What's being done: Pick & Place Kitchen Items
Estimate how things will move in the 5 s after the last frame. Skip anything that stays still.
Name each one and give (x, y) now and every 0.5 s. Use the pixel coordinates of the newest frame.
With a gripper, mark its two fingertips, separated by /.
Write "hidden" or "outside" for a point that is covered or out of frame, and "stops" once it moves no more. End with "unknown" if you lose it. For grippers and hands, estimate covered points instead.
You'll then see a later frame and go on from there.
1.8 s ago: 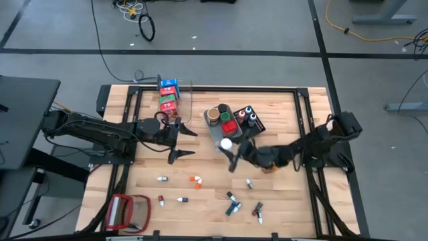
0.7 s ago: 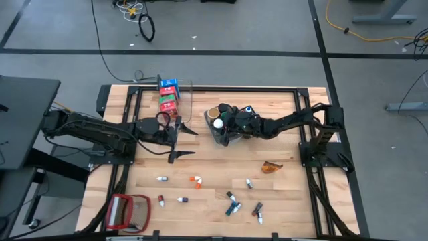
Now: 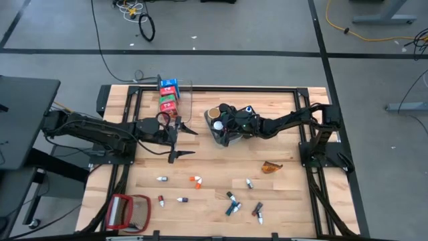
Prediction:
amber honey bottle: (271, 167) (271, 167) (271, 167) (271, 167) (270, 167) (270, 167) (256, 160) (233, 149) (225, 140) (230, 136) (230, 136)
robot's right gripper: (211, 129)/(214, 119) (213, 136)/(214, 126) (225, 158)/(226, 146) (246, 171)/(245, 158) (264, 171)/(266, 159) (269, 172)/(271, 164) (261, 163)/(261, 162) (233, 147)/(233, 147) (226, 135)/(226, 135) (233, 136)/(233, 135) (230, 138)/(230, 138)

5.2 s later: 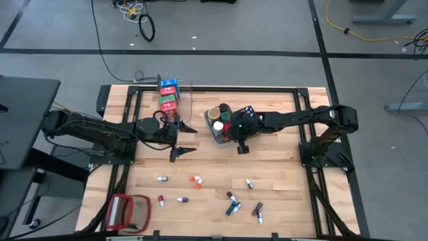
white-capped bottle: (218, 129) (218, 128) (218, 128) (218, 128) (218, 128) (216, 127) (213, 126) (211, 124) (209, 123) (205, 119) (205, 119)
amber honey bottle: (229, 137) (226, 136) (226, 136) (227, 136) (227, 136) (224, 135) (220, 134) (216, 133) (214, 132) (209, 130) (209, 129)
grey bin of jars: (223, 127) (223, 127) (223, 127) (223, 127) (223, 127) (221, 126) (219, 125) (216, 124) (215, 123) (212, 120) (212, 120)
robot's right gripper: (228, 138)/(228, 137) (223, 138)/(223, 132) (230, 138)/(230, 130) (244, 143)/(245, 139) (242, 145)/(242, 145) (241, 135)/(241, 135) (227, 132)/(227, 132) (235, 136)/(235, 136) (232, 137)/(232, 137) (226, 132)/(226, 132) (236, 137)/(236, 133)

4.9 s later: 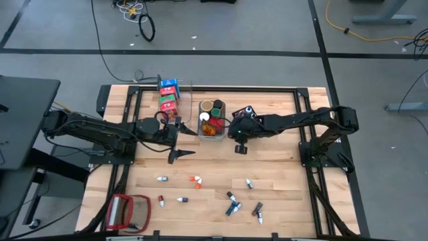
black tray of bottles: (249, 123) (249, 123) (248, 123) (247, 125) (245, 129) (242, 135) (241, 137) (241, 137) (241, 139) (238, 148) (238, 149)
robot's right gripper: (233, 136)/(234, 133) (242, 139)/(245, 130) (245, 143)/(248, 134) (245, 145)/(248, 137) (241, 150)/(242, 143) (229, 160)/(229, 153) (239, 153)/(240, 146) (238, 155)/(240, 148) (238, 159)/(240, 153) (234, 170)/(235, 164) (232, 168)/(232, 162)

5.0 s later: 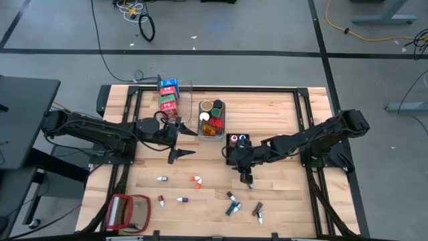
small teal dropper bottle: (163, 179) (163, 179) (163, 179) (163, 179) (163, 179) (163, 179) hidden hidden hidden hidden (236, 148)
robot's left gripper: (198, 135)/(195, 152) (198, 135)/(195, 152) (198, 132)/(196, 149) (195, 121)/(198, 137) (190, 140)/(189, 154) (174, 168)/(175, 179) (163, 174)/(164, 185) (164, 172)/(165, 179) (182, 167)/(182, 171) (220, 146)/(220, 151) (240, 149)/(239, 154)
robot's right gripper: (232, 168)/(232, 162) (230, 159)/(230, 152) (242, 154)/(242, 146) (255, 124)/(258, 118) (255, 111)/(260, 105) (254, 108)/(259, 102) (253, 109)/(257, 102) (248, 116)/(252, 108) (247, 113)/(254, 102) stops

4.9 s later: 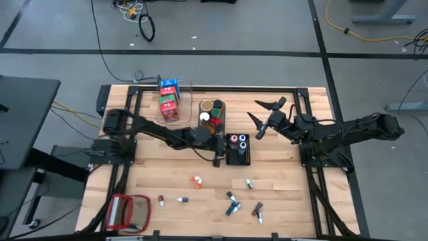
small teal dropper bottle: (235, 147) (239, 156) stops
robot's left gripper: (237, 146)/(237, 151) (239, 153)/(238, 159) (240, 143)/(240, 151) (214, 145)/(213, 153) (203, 168)/(202, 176) (197, 171)/(196, 179) (198, 173)/(197, 181) (197, 173)/(197, 179) (199, 170)/(200, 174) (223, 149)/(224, 154) (229, 152)/(229, 153)

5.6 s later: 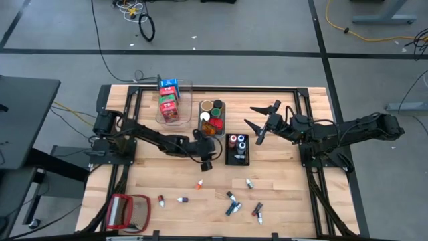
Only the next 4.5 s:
robot's left gripper: (215, 148)/(216, 153) (208, 150)/(210, 157) (211, 150)/(213, 157) (211, 152)/(212, 159) (212, 154)/(213, 157) (220, 147)/(221, 150) (230, 150)/(230, 154) (231, 153)/(232, 157) (232, 149)/(233, 157) (217, 163)/(219, 168)
robot's right gripper: (244, 119)/(250, 107) (244, 119)/(250, 107) (244, 119)/(250, 107) (244, 121)/(250, 109) (243, 140)/(244, 128) stops

